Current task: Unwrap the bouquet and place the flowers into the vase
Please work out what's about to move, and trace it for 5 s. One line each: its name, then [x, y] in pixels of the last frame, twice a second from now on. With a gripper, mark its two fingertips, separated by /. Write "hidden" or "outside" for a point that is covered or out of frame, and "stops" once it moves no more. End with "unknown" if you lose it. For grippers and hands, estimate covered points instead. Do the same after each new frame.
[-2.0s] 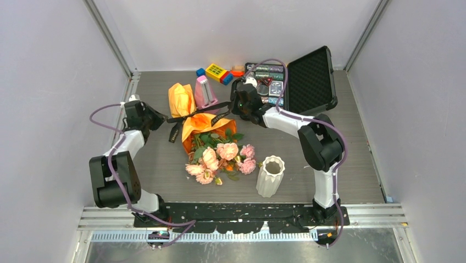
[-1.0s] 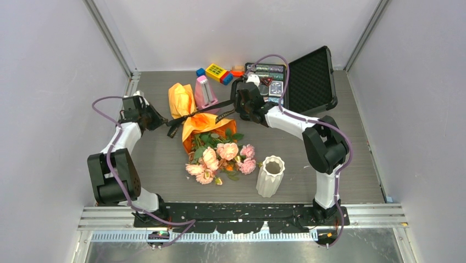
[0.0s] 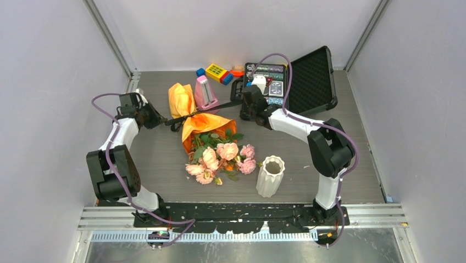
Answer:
robot's left gripper: [165, 120]/[165, 120] [162, 120]/[163, 120] [159, 121]/[159, 120] [157, 121]/[157, 121] [155, 123]/[155, 122] [151, 123]/[151, 123] [145, 123]/[146, 122] [140, 121]/[140, 121] [132, 120]/[132, 120] [125, 121]/[126, 121] [119, 121]/[120, 121]
robot's right gripper: [249, 104]/[249, 104] [251, 102]/[251, 102] [254, 101]/[254, 101] [260, 99]/[260, 99] [267, 99]/[267, 99] [273, 98]/[273, 98] [278, 98]/[278, 98] [284, 98]/[284, 98] [287, 99]/[287, 99] [290, 100]/[290, 100] [296, 100]/[296, 100]

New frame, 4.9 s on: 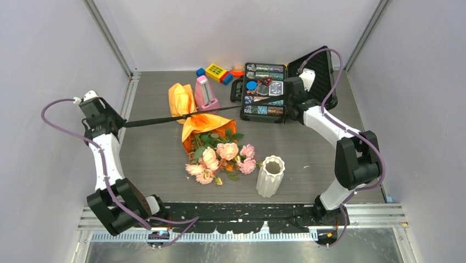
robot's left gripper: [120, 121]/[120, 120] [114, 122]/[114, 121] [105, 124]/[108, 121] [136, 117]/[151, 110] [181, 118]/[191, 114] [180, 124]/[192, 120] [185, 127]/[189, 126] [188, 131]/[188, 131] [188, 133]/[189, 133] [185, 120]/[194, 118] [193, 126]/[195, 125]
robot's right gripper: [295, 100]/[295, 100] [301, 101]/[301, 101] [306, 102]/[306, 102] [294, 98]/[310, 103] [270, 96]/[283, 97] [225, 114]/[237, 111] [216, 118]/[228, 114] [213, 116]/[221, 113] [217, 124]/[218, 124] [220, 131]/[220, 131] [215, 127]/[222, 124]

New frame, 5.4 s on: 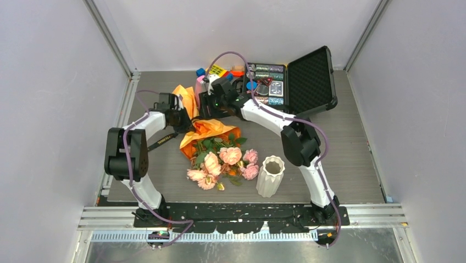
robot's left gripper: [194, 131]/[196, 130] [188, 131]/[195, 128] [193, 138]/[194, 137] stops
robot's right gripper: [200, 114]/[209, 111] [205, 126]/[207, 125] [206, 128]/[208, 127] [197, 123]/[201, 123] [192, 120]/[195, 122] [194, 125]/[197, 127] [193, 126]/[196, 127] [195, 125]/[195, 125] [200, 120]/[200, 120] [205, 119]/[205, 119] [207, 109]/[209, 110]

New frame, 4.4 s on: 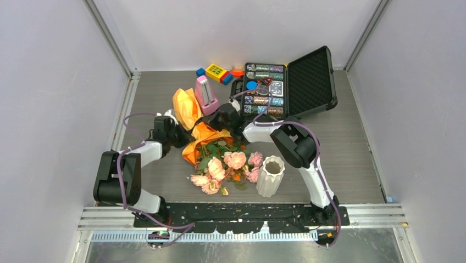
robot's left gripper: [194, 139]/[194, 139] [194, 140]/[195, 139] [194, 140]/[194, 140] [194, 140]/[195, 140] [194, 140]/[195, 140] [195, 140]/[195, 140] [194, 140]/[195, 140] [194, 141]/[194, 140] [184, 122]/[194, 119] [192, 125]/[202, 123] [191, 124]/[198, 124]
robot's right gripper: [204, 119]/[204, 119] [207, 113]/[209, 114] [198, 109]/[202, 111] [195, 122]/[199, 124] [196, 124]/[199, 126] [195, 124]/[196, 124] [204, 122]/[204, 122] [215, 119]/[215, 119] [215, 115]/[215, 115] [213, 113]/[213, 113] [212, 112]/[212, 112]

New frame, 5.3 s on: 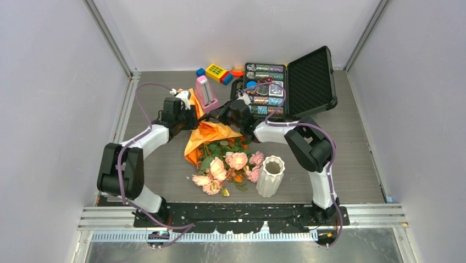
robot's left gripper: [191, 123]/[199, 123] [198, 119]/[201, 119] [200, 112]/[202, 112] [204, 105]/[205, 105] [196, 110]/[204, 111] [195, 122]/[201, 123] [195, 121]/[200, 122] [196, 117]/[202, 118] [198, 120]/[198, 121] [194, 120]/[195, 120] [183, 134]/[183, 134]
robot's right gripper: [212, 112]/[212, 112] [212, 111]/[212, 111] [212, 111]/[212, 111] [212, 111]/[212, 111] [213, 112]/[213, 112] [213, 112]/[213, 112] [213, 112]/[213, 112] [214, 112]/[214, 112] [216, 111]/[216, 111] [223, 115]/[223, 115] [231, 119]/[231, 119]

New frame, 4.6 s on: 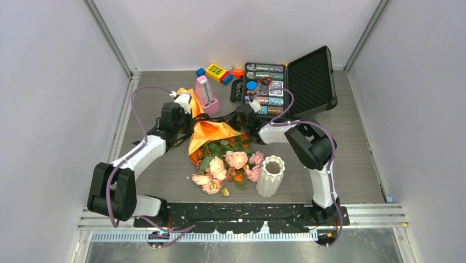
robot's left gripper: [193, 123]/[193, 123] [181, 138]/[182, 137] [179, 136]/[185, 133] [182, 123]/[193, 123] [181, 129]/[194, 129] [183, 128]/[193, 127] stops
robot's right gripper: [225, 117]/[225, 117] [231, 119]/[231, 119] [234, 113]/[240, 115] [215, 115]/[223, 114] [206, 125]/[214, 121] [201, 124]/[210, 118] [201, 129]/[209, 123] [205, 124]/[207, 123] [206, 122]/[207, 121] stops

